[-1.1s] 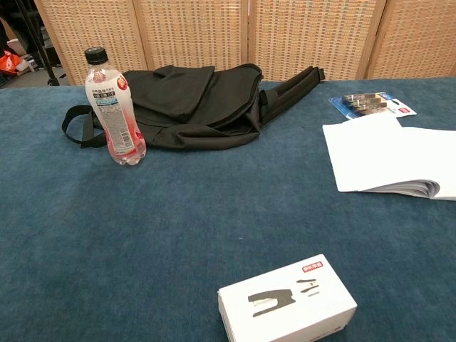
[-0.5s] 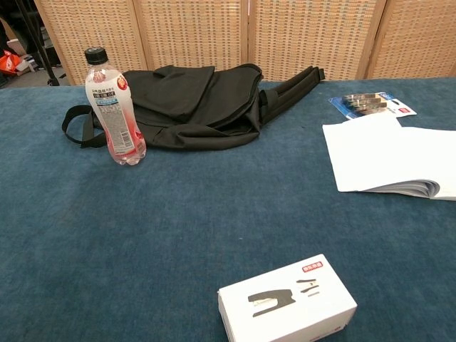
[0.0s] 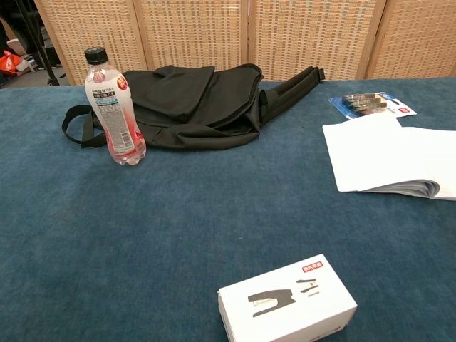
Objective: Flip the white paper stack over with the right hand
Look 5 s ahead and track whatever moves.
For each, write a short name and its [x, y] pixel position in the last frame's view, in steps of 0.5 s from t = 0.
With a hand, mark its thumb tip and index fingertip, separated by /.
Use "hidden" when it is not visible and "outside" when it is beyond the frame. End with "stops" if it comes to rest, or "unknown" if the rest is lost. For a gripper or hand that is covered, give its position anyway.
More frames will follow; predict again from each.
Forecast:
white notebook with yellow-striped cover: [395, 157] [395, 157] [395, 157] [395, 157] [395, 157] [395, 157] [395, 157] [396, 156] [396, 155] [399, 143] [407, 134]
right robot hand: outside [441, 194]/[418, 102] [398, 198]/[379, 117] [384, 198]/[367, 121] [388, 194]/[374, 121] [395, 192]/[381, 121] [399, 196]/[385, 126] [397, 196]/[386, 128] [397, 194]/[387, 129] [404, 178]/[394, 127] [417, 167]/[411, 119]

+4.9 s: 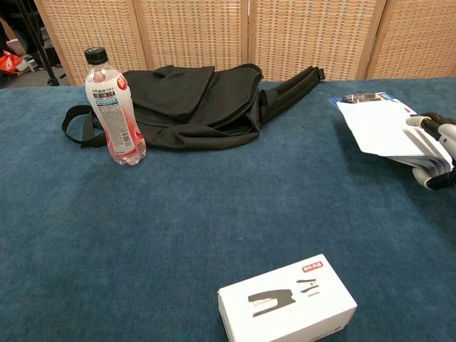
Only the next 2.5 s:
white notebook with yellow-striped cover: [404, 136] [418, 127] [427, 120] [435, 118] [438, 140] [439, 146]
right robot hand: [414, 170]/[407, 121] [427, 156]/[428, 108] outside outside outside outside

